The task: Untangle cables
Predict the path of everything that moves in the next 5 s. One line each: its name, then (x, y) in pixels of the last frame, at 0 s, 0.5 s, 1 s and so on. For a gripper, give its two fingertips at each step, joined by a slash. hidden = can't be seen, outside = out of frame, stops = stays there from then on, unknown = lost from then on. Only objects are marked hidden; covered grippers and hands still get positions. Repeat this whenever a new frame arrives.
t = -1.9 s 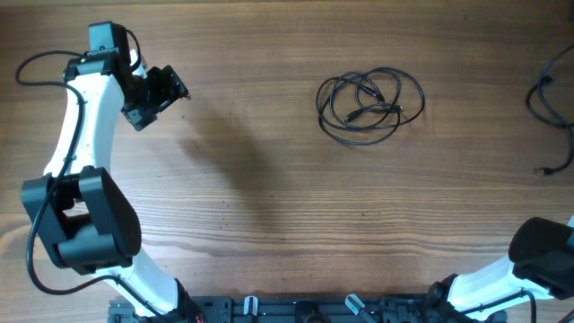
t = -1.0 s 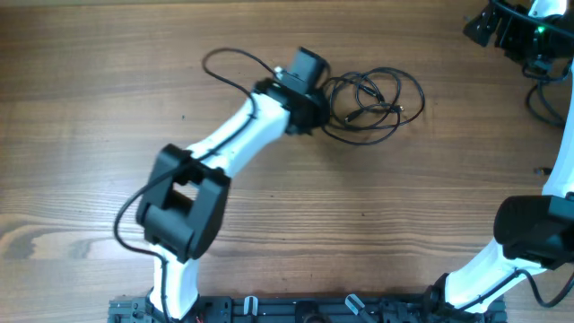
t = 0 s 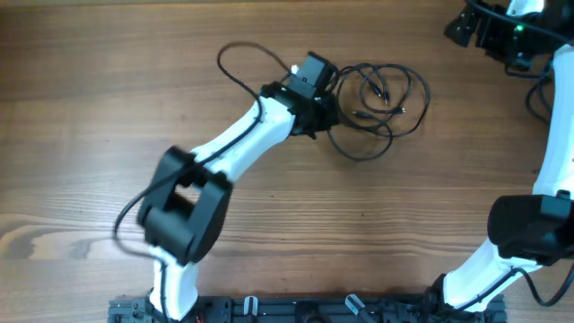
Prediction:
long black cable: (370, 104) (350, 77) (331, 57) (316, 63) (293, 67) (283, 68) (273, 79) (261, 98) (261, 89) (267, 86) (265, 111)
short black cable: (384, 102) (373, 108) (363, 114) (353, 120) (339, 118) (330, 119) (324, 117) (320, 113) stops
robot's left gripper: (329, 119)/(329, 119) (331, 87)/(331, 87) (322, 47)/(322, 47) (282, 27)/(283, 27) (278, 14)/(278, 13) (268, 18)/(268, 18) (273, 19)/(273, 19) (263, 60)/(263, 60) (262, 73)/(262, 73) (268, 71)/(268, 71) (260, 110)/(260, 110)
robot's right gripper: (445, 32)/(486, 48) (415, 36)/(456, 50) (407, 44)/(447, 57) (395, 51)/(435, 61) (347, 70)/(377, 65) (341, 85)/(357, 67) (315, 75)/(324, 64) (354, 69)/(355, 69) (313, 53)/(341, 55) (280, 42)/(311, 55) (298, 59)/(332, 70)

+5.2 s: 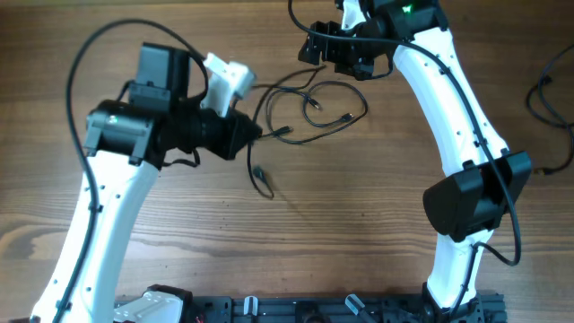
long black cable: (265, 121) (270, 122) (272, 122) (292, 132) (384, 126) (516, 103) (536, 126) (518, 117) (491, 124) (497, 125) (497, 125)
robot's left gripper: (259, 130)/(259, 130) (259, 145)/(260, 145) (259, 141)/(259, 141) (246, 132)/(273, 145) (243, 131)/(278, 147) (243, 128)/(278, 145) (243, 127)/(278, 144) (244, 124)/(279, 141) (243, 124)/(279, 141) (244, 122)/(279, 139) (220, 109)/(263, 105)
robot's right gripper: (301, 57)/(336, 68) (306, 80)/(340, 90) (316, 86)/(331, 90) (310, 86)/(311, 86) (338, 15)/(339, 15) outside outside (556, 33)/(556, 33) (502, 36)/(538, 61) outside/(543, 8) (380, 66)/(417, 78)

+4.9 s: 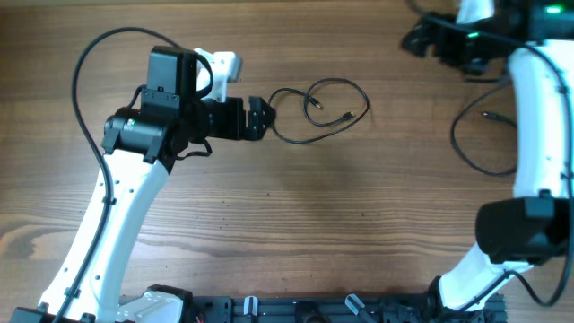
short black cable: (319, 110) (319, 110) (351, 71) (430, 35) (498, 28) (517, 32) stops
robot's left gripper: (232, 108)/(273, 113) (212, 111)/(255, 101) stops
robot's right gripper: (398, 49)/(436, 61) (352, 113)/(376, 124) (360, 92)/(360, 92) outside (486, 3)/(519, 31) outside (473, 30)/(527, 45) (498, 55)/(558, 77) (445, 121)/(494, 124) (428, 155)/(466, 159) (388, 177)/(432, 161)

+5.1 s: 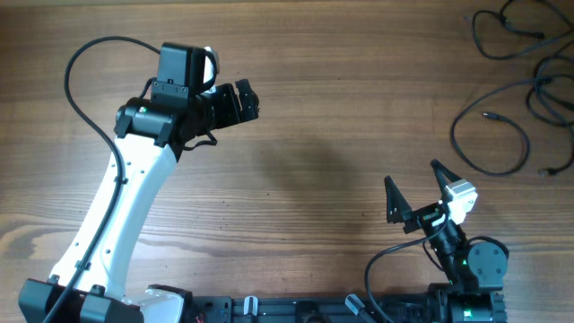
robot's left gripper: (214, 111)/(256, 99) (210, 115)/(252, 103) (196, 122)/(241, 111) (176, 153)/(223, 146) (159, 201)/(205, 195) (154, 163)/(196, 157) (156, 173)/(196, 164) (168, 175)/(207, 169) (147, 176)/(186, 165) (130, 162)/(172, 156) (148, 176)/(188, 165)

